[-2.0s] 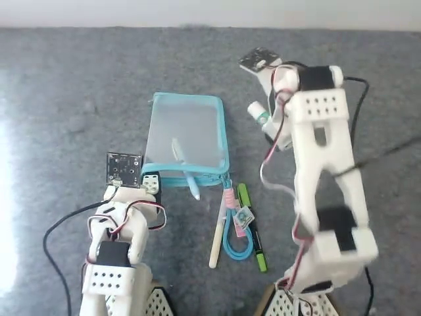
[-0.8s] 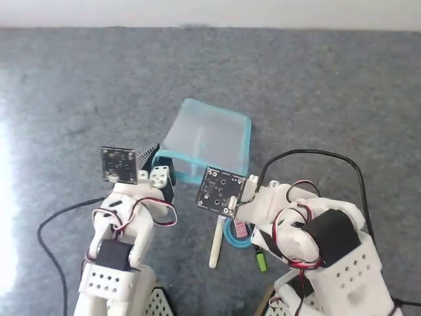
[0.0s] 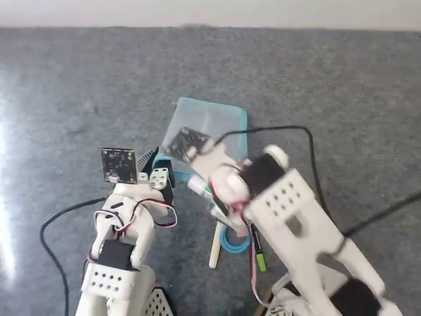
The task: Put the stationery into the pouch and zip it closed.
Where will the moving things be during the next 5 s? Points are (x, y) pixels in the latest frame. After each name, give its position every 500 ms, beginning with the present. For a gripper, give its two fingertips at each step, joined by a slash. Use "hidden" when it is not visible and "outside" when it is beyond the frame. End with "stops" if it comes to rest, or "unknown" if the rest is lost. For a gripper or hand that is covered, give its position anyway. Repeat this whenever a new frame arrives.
mesh zip pouch with blue trim: (205, 141) (209, 137) (220, 136) (216, 132) (196, 136) (173, 133) (151, 130) (135, 127) (141, 126) (147, 126) (149, 126)
light blue pen: (205, 132) hidden hidden (193, 125) (192, 124) (172, 120) (152, 116) (137, 113) (143, 113) (148, 113) (150, 113)
white and green glue stick: (208, 192) (207, 166) hidden hidden (218, 120) (191, 115) (164, 110) (144, 107) (150, 106) (156, 106) (158, 105)
green and black highlighter: (252, 227) (252, 227) (252, 227) (252, 227) (252, 227) (252, 227) (252, 228) (253, 223) (256, 198) (260, 173) hidden
left gripper: (158, 147)/(163, 159) (168, 160)/(176, 167) (183, 158)/(192, 171) (176, 155)/(184, 165) (145, 148)/(151, 155) (125, 146)/(132, 152) (105, 145)/(113, 149) (90, 143)/(99, 147) (96, 142)/(105, 146) (103, 140)/(112, 145) (105, 140)/(114, 145)
right gripper: (209, 199)/(216, 188) (205, 172)/(214, 162) (211, 145)/(224, 135) (218, 161)/(236, 147) (239, 215)/(256, 202) (238, 219)/(256, 206) (237, 223)/(256, 210) (238, 221)/(256, 209) (245, 195)/(259, 186) (251, 169)/(261, 163) (258, 162)/(274, 154)

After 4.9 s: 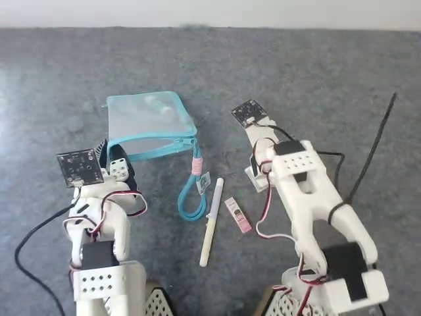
mesh zip pouch with blue trim: (149, 126) (149, 126) (159, 125) (163, 125) (168, 125) (175, 126) stops
light blue pen: (150, 113) (150, 113) (158, 111) (162, 111) hidden hidden hidden (173, 113) stops
white and green glue stick: (158, 105) (158, 105) (166, 104) (170, 104) hidden hidden hidden (183, 104) stops
green and black highlighter: hidden (268, 161) (266, 164) (224, 181) hidden hidden hidden (170, 115) stops
small pink eraser: (238, 215) (238, 215) (238, 215) (238, 215) (238, 215) (238, 215) (238, 215) (238, 215) hidden hidden (245, 182)
left gripper: (105, 140)/(114, 145) (105, 140)/(114, 145) (117, 141)/(126, 146) (121, 140)/(129, 146) (128, 142)/(137, 148) (137, 144)/(145, 151) stops
right gripper: (257, 161)/(274, 153) (263, 163)/(273, 158) (264, 169)/(272, 163) (227, 189)/(233, 180) (199, 163)/(207, 154) (176, 124)/(185, 117) (200, 173)/(215, 163) (219, 207)/(237, 195) (226, 219)/(245, 207) (233, 218)/(244, 211) (242, 188)/(253, 180)

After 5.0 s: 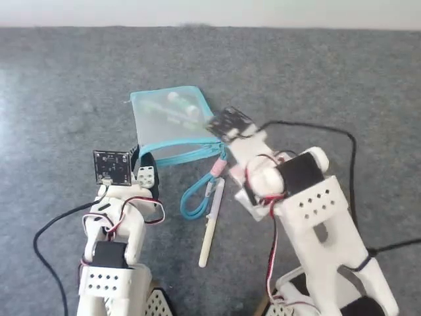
mesh zip pouch with blue trim: (176, 125) (176, 125) (178, 121) (170, 118) (178, 122) (169, 127) (162, 129) (162, 128) (161, 127) (158, 126) (158, 126)
light blue pen: (173, 113) hidden hidden hidden hidden (164, 110) (163, 110) (162, 110) (157, 107) (152, 107) (152, 107)
white and green glue stick: (183, 104) hidden hidden hidden hidden (181, 106) (180, 107) (179, 106) (174, 103) (170, 103) (170, 103)
green and black highlighter: (170, 115) (170, 115) hidden hidden hidden (165, 117) (164, 118) (163, 117) (160, 113) (157, 112) (157, 112)
small pink eraser: (245, 182) hidden hidden hidden (161, 109) (155, 114) (152, 116) (151, 115) (147, 115) (143, 114) (143, 114)
cream and lavender pen: (212, 222) (212, 222) (212, 222) (212, 222) (212, 222) (212, 222) (212, 222) (212, 223) (227, 220) (273, 172) (274, 180)
left gripper: (139, 145)/(147, 152) (139, 145)/(147, 152) (147, 147)/(157, 154) (150, 147)/(160, 154) (150, 147)/(159, 155) (124, 145)/(132, 152) (113, 145)/(122, 152) stops
right gripper: (242, 188)/(253, 180) (182, 149)/(193, 140) (168, 120)/(178, 112) (157, 115)/(174, 102) (183, 140)/(199, 127) (208, 193)/(225, 182) (205, 218)/(225, 211) (207, 219)/(219, 216) (220, 209)/(230, 205) (264, 155)/(274, 152) (260, 158)/(271, 153)

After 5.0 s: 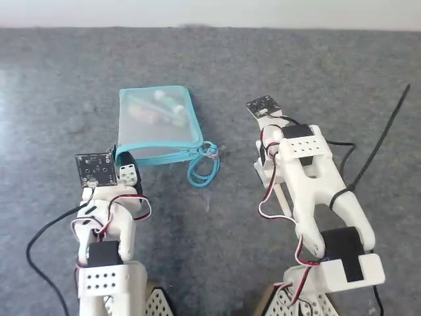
white and green glue stick: (170, 103) (170, 102) (171, 101) (172, 101) hidden hidden (159, 96) (162, 98) stops
cream and lavender pen: (274, 180) (251, 185) (227, 190) (205, 189) (189, 160) (166, 135) (154, 121) (157, 121) stops
left gripper: (115, 145)/(124, 151) (118, 144)/(127, 151) (122, 144)/(130, 151) (124, 144)/(133, 151) (125, 144)/(133, 151) (127, 144)/(136, 150) stops
right gripper: (260, 158)/(271, 153) (241, 173)/(250, 166) (222, 187)/(230, 180) (203, 193)/(209, 184) (182, 161)/(189, 153) (163, 133)/(175, 122) (171, 127)/(186, 114) (204, 147)/(221, 135) (210, 153)/(228, 145) (212, 149)/(221, 145) (213, 161)/(228, 154)

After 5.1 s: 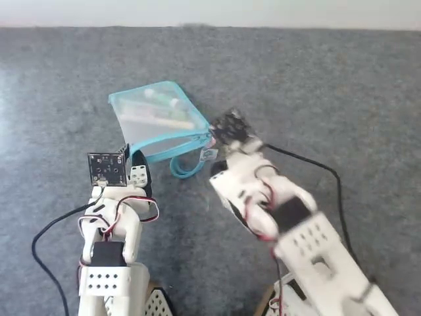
mesh zip pouch with blue trim: (160, 121) (164, 122) (164, 121) (163, 121) (164, 122) (164, 122) (164, 122) (164, 122) (164, 122) (172, 123) (208, 130)
light blue pen: (151, 106) (154, 107) (155, 106) (153, 106) (155, 107) (156, 107) (156, 107) (156, 107) (156, 107) (164, 109) (203, 116)
white and green glue stick: (162, 98) (165, 99) (166, 98) (164, 98) (167, 98) (167, 99) (167, 99) (167, 99) (167, 99) (176, 101) (218, 111)
green and black highlighter: (155, 109) (157, 110) (158, 109) (156, 109) (158, 110) (159, 110) (159, 110) (159, 110) (159, 110) (167, 112) (205, 120)
small pink eraser: (139, 111) (141, 111) (142, 110) (140, 110) (142, 111) (143, 111) (143, 111) (143, 111) (143, 111) (151, 112) (191, 119)
cream and lavender pen: (157, 121) (160, 122) (160, 120) (159, 120) (161, 121) (162, 121) (162, 121) (162, 121) (162, 121) (169, 123) (206, 134)
left gripper: (129, 144)/(138, 150) (132, 144)/(141, 150) (132, 144)/(141, 150) (132, 144)/(142, 150) (133, 144)/(142, 150) (133, 144)/(142, 150) (133, 144)/(142, 150) (133, 144)/(142, 150) (133, 144)/(142, 150) (139, 145)/(148, 152) (170, 155)/(179, 163)
right gripper: (213, 163)/(230, 155) (213, 159)/(241, 156) (205, 145)/(228, 144) (212, 152)/(221, 150) (212, 178)/(223, 170) (211, 191)/(227, 177) (206, 180)/(226, 166) (208, 168)/(225, 160) (211, 164)/(219, 159) (210, 169)/(218, 164) (202, 189)/(208, 183)

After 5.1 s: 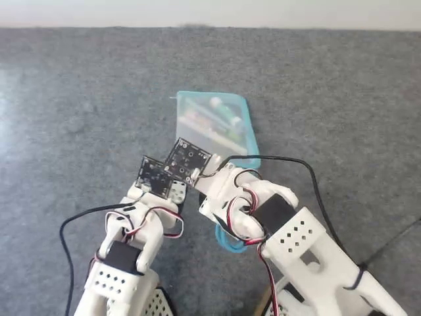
mesh zip pouch with blue trim: (216, 131) (226, 138) (217, 137) (210, 137) (207, 136) (210, 118) (215, 102) (212, 115) (206, 130) (212, 133) (226, 130)
light blue pen: (210, 117) (222, 120) (219, 120) (215, 120) (210, 119) hidden hidden hidden hidden hidden hidden
white and green glue stick: (226, 113) (241, 121) (237, 124) (233, 125) (230, 124) hidden hidden hidden hidden (236, 126) (242, 118)
green and black highlighter: (212, 122) (225, 128) (220, 129) (215, 129) (211, 128) hidden hidden hidden hidden hidden hidden
small pink eraser: (199, 120) (213, 124) (209, 124) (205, 123) (201, 122) hidden hidden hidden hidden hidden hidden
cream and lavender pen: (213, 136) (223, 143) (216, 144) (210, 144) (207, 143) hidden hidden hidden hidden hidden hidden
left gripper: (176, 157)/(185, 165) (184, 163)/(191, 171) (170, 158)/(177, 170) (160, 154)/(168, 166) (157, 150)/(166, 161) (156, 151)/(176, 161) (165, 156)/(196, 167) (178, 157)/(212, 172) (179, 158)/(203, 170) (175, 159)/(183, 165) (166, 153)/(174, 158)
right gripper: (200, 194)/(206, 186) (205, 209)/(210, 199) (206, 208)/(226, 178) (209, 201)/(234, 166) (218, 182)/(230, 167) (225, 155)/(232, 147) (228, 136)/(236, 130) (225, 146)/(233, 139) (219, 164)/(226, 157) (226, 174)/(233, 167) (245, 171)/(253, 165)

